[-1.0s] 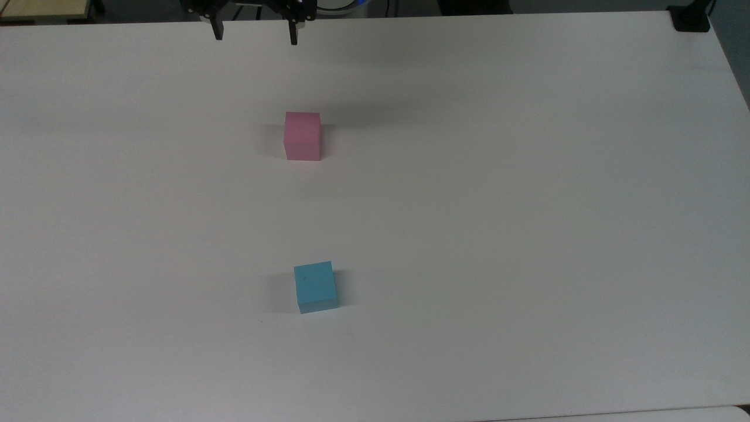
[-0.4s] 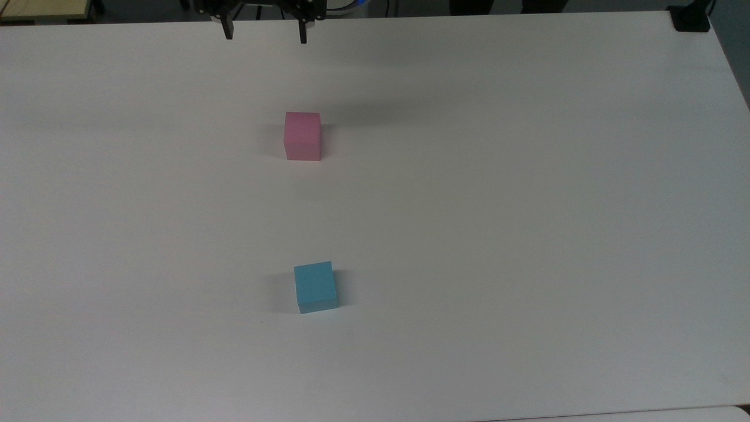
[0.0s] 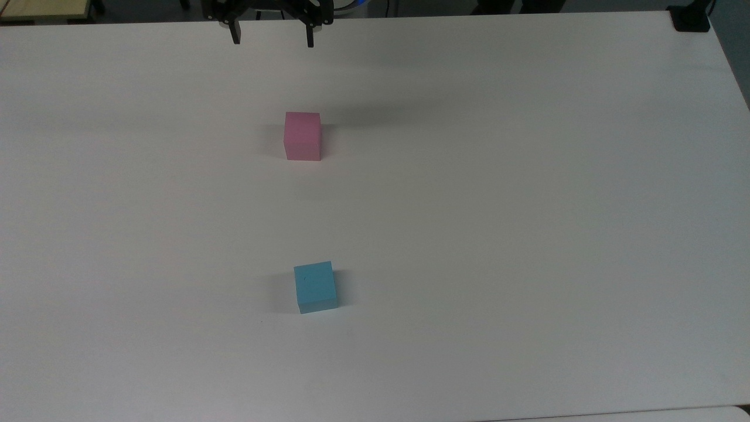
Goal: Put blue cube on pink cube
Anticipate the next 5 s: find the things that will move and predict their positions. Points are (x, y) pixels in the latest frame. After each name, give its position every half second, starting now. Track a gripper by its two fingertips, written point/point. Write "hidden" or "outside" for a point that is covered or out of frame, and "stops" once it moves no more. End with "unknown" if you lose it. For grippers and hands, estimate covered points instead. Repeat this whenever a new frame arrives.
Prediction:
blue cube: (316, 287) (316, 287) (316, 287) (316, 287) (316, 287) (316, 287) (320, 287) (324, 287) (292, 256) (271, 201) (280, 116)
gripper: (241, 47)/(309, 51) (241, 47)/(309, 51) (237, 62)/(306, 63) (245, 125)/(315, 123) (288, 257)/(352, 255) (291, 277)/(349, 275) (290, 293)/(345, 290) (308, 296)/(341, 294) (291, 292)/(325, 292) (233, 228)/(274, 231) (263, 117)/(301, 117)

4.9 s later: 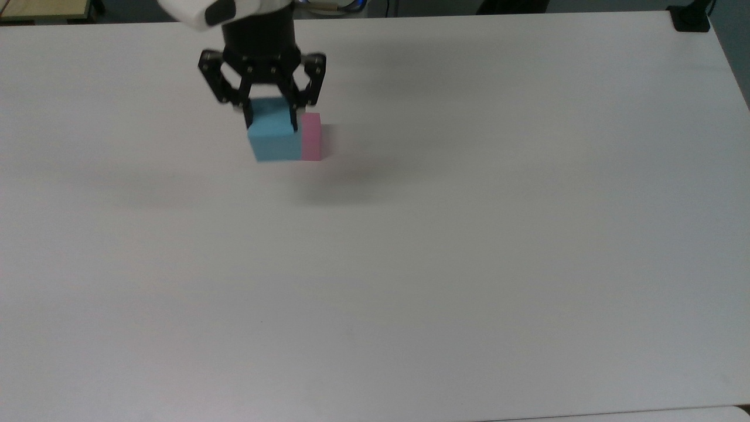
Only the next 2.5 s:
blue cube: (274, 129) (300, 67) (301, 63) (302, 97) (300, 112) (300, 114)
gripper: (254, 138)/(293, 139) (282, 69)/(318, 69) (285, 65)/(320, 65) (288, 99)/(320, 98) (284, 114)/(319, 113) (269, 111)/(323, 111)

